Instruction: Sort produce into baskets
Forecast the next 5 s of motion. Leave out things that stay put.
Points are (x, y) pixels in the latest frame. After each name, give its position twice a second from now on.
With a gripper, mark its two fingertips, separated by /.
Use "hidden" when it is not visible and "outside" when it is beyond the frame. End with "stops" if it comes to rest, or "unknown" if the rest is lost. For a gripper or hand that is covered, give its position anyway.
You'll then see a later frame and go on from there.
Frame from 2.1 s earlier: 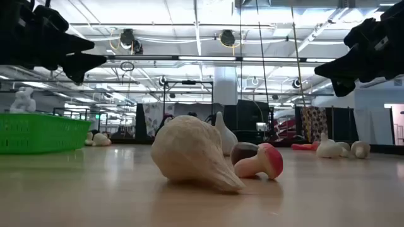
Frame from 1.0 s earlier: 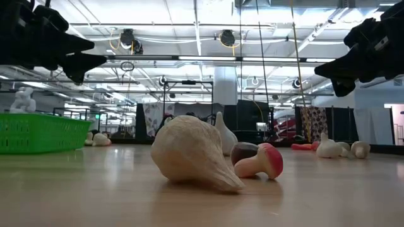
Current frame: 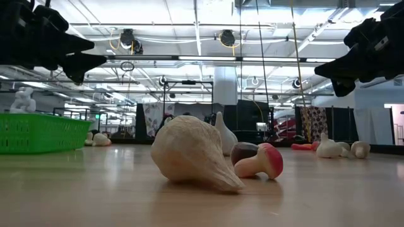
robot's left gripper: (104, 61)/(91, 48) (104, 61)/(91, 48) (104, 61)/(91, 48) (104, 61)/(91, 48) (104, 61)/(91, 48) (104, 61)/(91, 48) (104, 61)/(91, 48) (109, 61)/(101, 49) (104, 23)/(98, 7) (104, 16)/(102, 3) (151, 34)/(152, 27)
robot's right gripper: (314, 72)/(314, 72) (314, 72)/(314, 72) (314, 72)/(314, 72) (314, 72)/(314, 72) (314, 72)/(314, 72) (314, 72)/(314, 72) (314, 72)/(314, 72) (314, 72)/(314, 72) (310, 71)/(310, 71) (306, 61)/(305, 62) (292, 41)/(292, 44)

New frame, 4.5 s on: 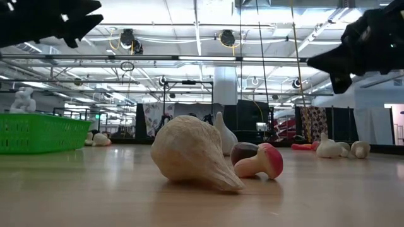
white garlic bulb: (329, 147) (329, 147) (329, 147) (329, 147) (329, 147) (329, 147) (329, 147) (329, 147) (327, 147) (319, 115) hidden
robot's left gripper: (104, 16)/(102, 3) (151, 34)/(152, 27) (164, 53)/(163, 45) (174, 54)/(166, 41) (179, 80)/(172, 71) (179, 82)/(174, 76) stops
robot's right gripper: (306, 61)/(305, 62) (292, 41)/(292, 44) (268, 49)/(268, 51) (288, 92)/(288, 92) (299, 99)/(301, 99) (317, 125)/(323, 122) (318, 139)/(326, 136) (320, 139)/(325, 137) (328, 141)/(328, 141) (309, 109)/(309, 109) (382, 51)/(382, 51)

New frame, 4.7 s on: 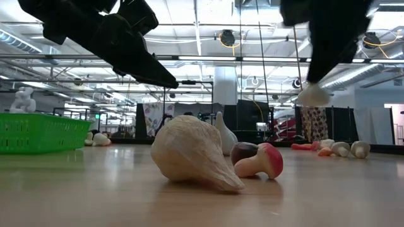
robot's left gripper: (177, 86)/(172, 81) (182, 79)/(178, 75) (184, 83)/(182, 81) (184, 82)/(183, 80) (184, 83)/(183, 81) (172, 97)/(171, 93) (154, 99)/(156, 102) (143, 74)/(147, 75) (142, 82)/(146, 81) stops
robot's right gripper: (316, 80)/(316, 80) outside outside outside outside (336, 46)/(333, 55) (218, 65)/(221, 65) (198, 93)/(206, 90) (199, 108)/(205, 104) (211, 126)/(216, 119) (214, 126)/(216, 122)

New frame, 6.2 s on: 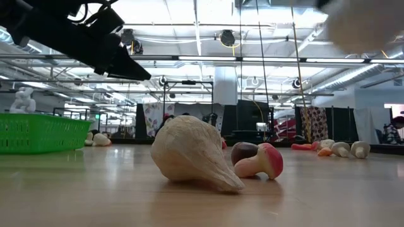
white garlic bulb: (193, 153) (193, 153) (193, 153) (193, 153) (193, 153) (193, 153) (193, 153) (193, 153) (191, 153) (185, 153) (183, 153)
robot's left gripper: (145, 78)/(150, 76) (146, 77)/(151, 75) (146, 77)/(151, 76) (146, 77)/(151, 75) (146, 77)/(151, 75) (146, 77)/(151, 75) (146, 77)/(151, 75) (146, 77)/(151, 75) (149, 78)/(152, 75) (145, 87)/(144, 82) (142, 88)/(141, 83)
robot's right gripper: outside outside outside outside (351, 22)/(348, 30) (281, 20)/(283, 25) outside outside/(227, 3) (228, 17)/(238, 49) (194, 120)/(231, 144) (195, 117)/(229, 137)

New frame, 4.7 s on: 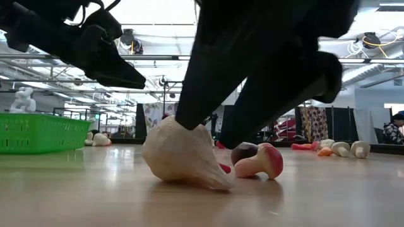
white garlic bulb: (183, 153) (183, 153) (183, 153) (192, 119) (203, 76) hidden hidden hidden hidden hidden hidden
robot's left gripper: (144, 86)/(143, 81) (141, 91)/(140, 85) (141, 90)/(140, 85) (141, 90)/(140, 85) (141, 91)/(140, 85) (141, 90)/(140, 85) (141, 92)/(140, 87) (147, 100)/(147, 97) (154, 93)/(152, 83) (147, 60)/(137, 42) (123, 41)/(111, 22)
robot's right gripper: (192, 117)/(229, 141) (196, 123)/(230, 141) (191, 190)/(228, 189) (210, 192)/(220, 192) (200, 112)/(201, 112) (366, 37)/(365, 37) outside outside outside outside outside

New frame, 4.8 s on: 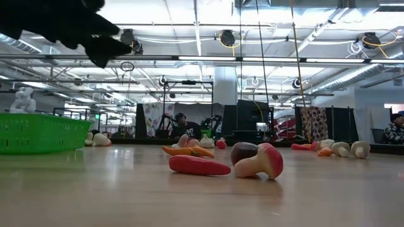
white garlic bulb: (206, 142) (206, 142) (206, 142) (206, 142) (206, 142) (206, 142) (206, 142) (206, 141) (205, 134) (221, 113) (246, 57)
robot's left gripper: (129, 48)/(115, 29) (123, 50)/(114, 37) (129, 61)/(127, 53) (130, 79)/(127, 71) (130, 89)/(128, 82) (130, 90)/(127, 82) (130, 90)/(127, 82) (130, 90)/(127, 83) (130, 91)/(127, 83) stops
robot's right gripper: outside outside (235, 84)/(239, 83) (212, 99)/(220, 100) (199, 124)/(206, 125) (201, 136)/(209, 136) (199, 137)/(207, 137) (203, 145)/(206, 145) (202, 140)/(202, 140) (217, 107)/(217, 107) (238, 58)/(238, 58)

